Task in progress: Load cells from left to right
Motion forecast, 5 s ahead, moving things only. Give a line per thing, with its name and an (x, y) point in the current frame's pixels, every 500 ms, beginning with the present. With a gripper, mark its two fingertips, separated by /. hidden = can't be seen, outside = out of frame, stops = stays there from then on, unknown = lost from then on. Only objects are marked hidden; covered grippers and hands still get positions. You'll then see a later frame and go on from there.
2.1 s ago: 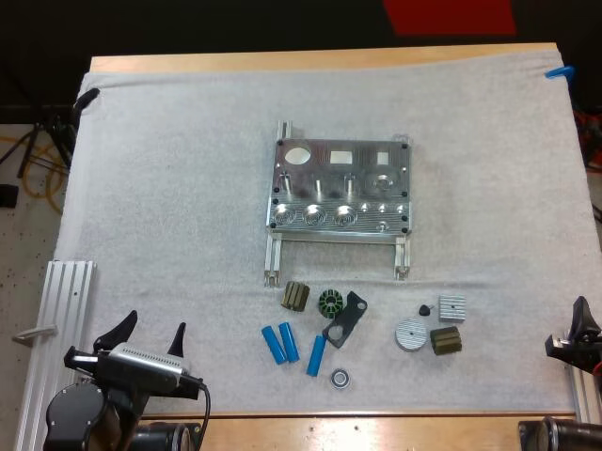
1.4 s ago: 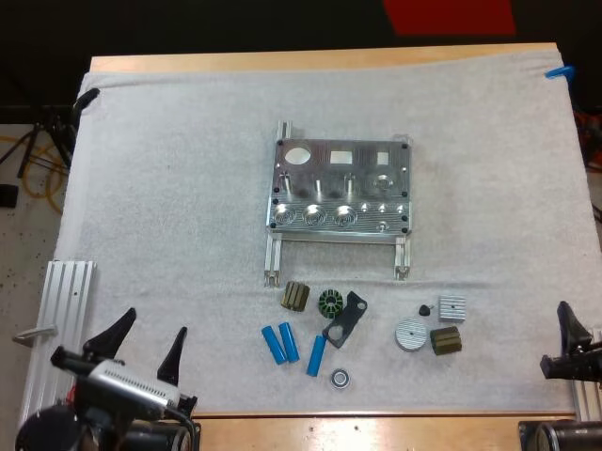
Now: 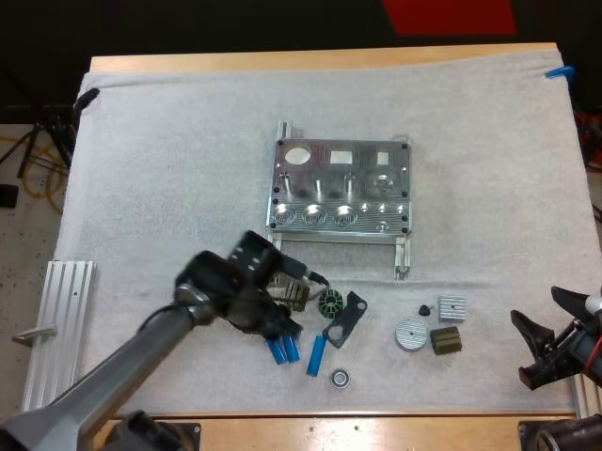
blue cylindrical battery cell: (274, 345) (273, 347) (273, 349) (266, 354) (261, 359) hidden hidden (255, 344) (254, 345) (254, 346) (256, 341)
blue cylindrical battery cell: (289, 342) (295, 340) (302, 338) stops
robot's left gripper: (254, 306)/(290, 315) (260, 321)/(296, 329) (271, 328)/(294, 333) (268, 344)/(283, 347) (283, 318)/(296, 322) (328, 251)/(340, 257) (317, 268)/(328, 277) (274, 325)/(285, 332) (254, 314)/(290, 334) (243, 339)/(268, 354) (246, 341)/(270, 355)
robot's right gripper: (514, 319)/(550, 288) (513, 319)/(550, 288) (513, 319)/(550, 288) (513, 319)/(550, 288) (504, 323)/(540, 294) (484, 330)/(514, 298) (481, 326)/(509, 295) (480, 325)/(509, 294) (477, 328)/(504, 298) stops

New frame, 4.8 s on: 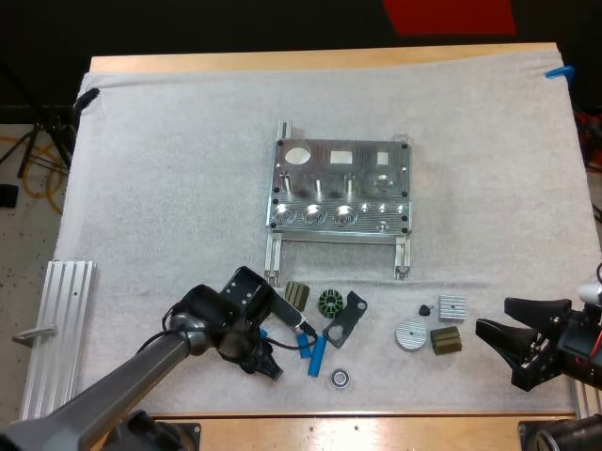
blue cylindrical battery cell: (254, 346) (258, 333) (264, 322) (274, 312) (280, 307) (288, 314) (287, 314) hidden hidden hidden hidden
robot's left gripper: (247, 335)/(272, 350) (253, 343)/(264, 350) (273, 299)/(282, 310) (278, 294)/(287, 306) (279, 299)/(287, 312) (289, 308)/(296, 322) (289, 308)/(296, 322) (289, 308)/(296, 323) (278, 294)/(293, 323) (228, 283)/(263, 322) (200, 295)/(241, 329)
robot's right gripper: (477, 329)/(504, 298) (477, 329)/(504, 298) (474, 327)/(500, 298) (444, 292)/(462, 272) (396, 285)/(406, 268) (322, 310)/(328, 290) (296, 311)/(301, 292) (294, 312)/(297, 300) (293, 303)/(296, 293) (342, 245)/(350, 233) (358, 195)/(368, 184)

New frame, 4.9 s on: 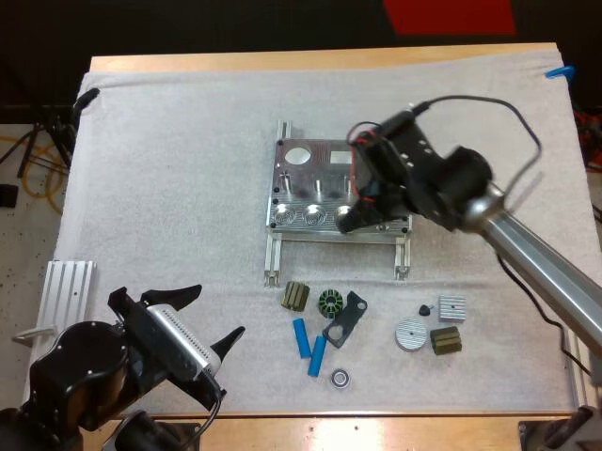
robot's right gripper: (364, 200)/(373, 189) (365, 184)/(374, 174) (366, 194)/(375, 185) stops

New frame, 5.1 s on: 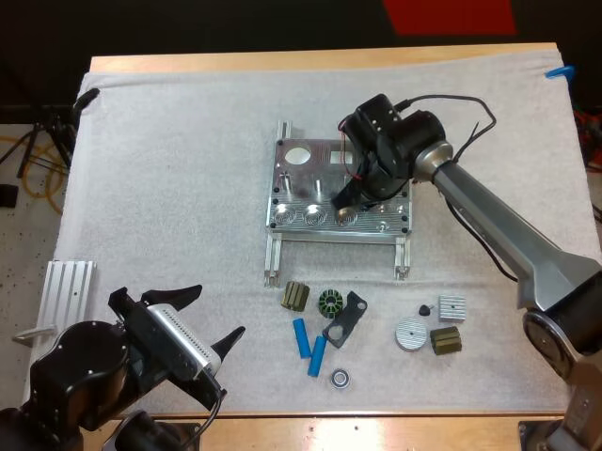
robot's left gripper: (200, 295)/(241, 329) (200, 295)/(241, 329) (200, 295)/(241, 329) (200, 295)/(241, 329) (200, 295)/(241, 329) (224, 280)/(264, 311) (252, 276)/(291, 301) (270, 295)/(307, 311) (282, 312)/(318, 324) (297, 323)/(325, 335) (306, 338)/(316, 345)
robot's right gripper: (362, 198)/(371, 189) (360, 201)/(368, 191) (360, 202)/(368, 193) (359, 205)/(372, 192) (353, 199)/(387, 164) (388, 213)/(427, 173) (444, 283)/(487, 242) (455, 350)/(489, 304) (449, 341)/(483, 295) (449, 341)/(483, 295) (442, 328)/(477, 281)

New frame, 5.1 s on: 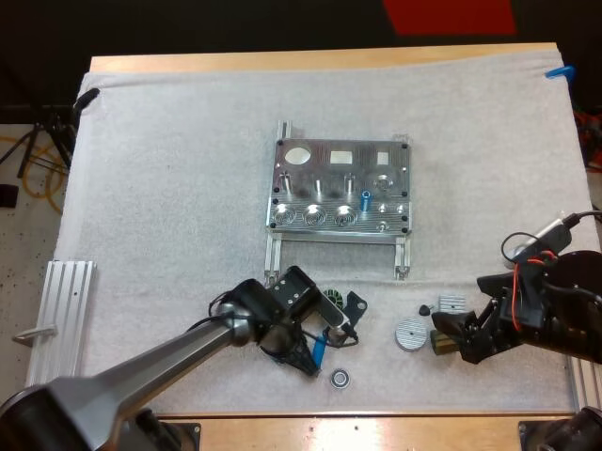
blue cylindrical battery cell: hidden (291, 329) (295, 331) hidden hidden hidden (340, 246) (374, 205) (382, 206) (386, 210) (387, 210)
robot's left gripper: (298, 337)/(309, 344) (303, 312)/(312, 326) (303, 323)/(310, 337) (303, 323)/(310, 337) (303, 323)/(310, 338) (289, 304)/(312, 346) (239, 314)/(269, 355) (225, 315)/(259, 353) stops
robot's right gripper: (439, 323)/(474, 276) (428, 314)/(465, 272) (371, 295)/(387, 272) (309, 336)/(319, 311) (301, 328)/(307, 316) (299, 316)/(304, 306) (350, 241)/(361, 232) (377, 200)/(388, 192) (381, 199)/(392, 191) (387, 210)/(397, 201) (386, 215)/(396, 207)

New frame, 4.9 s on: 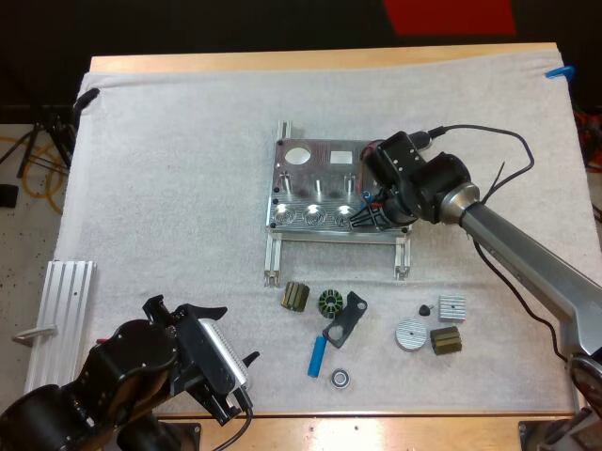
robot's left gripper: (225, 315)/(259, 353) (225, 315)/(259, 353) (225, 315)/(259, 353) (225, 315)/(259, 353) (227, 312)/(260, 350) (227, 312)/(261, 349) (239, 303)/(273, 340) (301, 272)/(332, 309) (384, 246)/(414, 282) (409, 221)/(443, 248) (387, 221)/(419, 238)
robot's right gripper: (384, 212)/(395, 204) (384, 227)/(397, 216) (370, 211)/(399, 187) (381, 205)/(411, 184) (387, 214)/(410, 200) (390, 230)/(409, 218) (392, 223)/(421, 203) (438, 198)/(476, 175) (520, 227)/(568, 207) (524, 243)/(572, 223) (537, 231)/(587, 215)

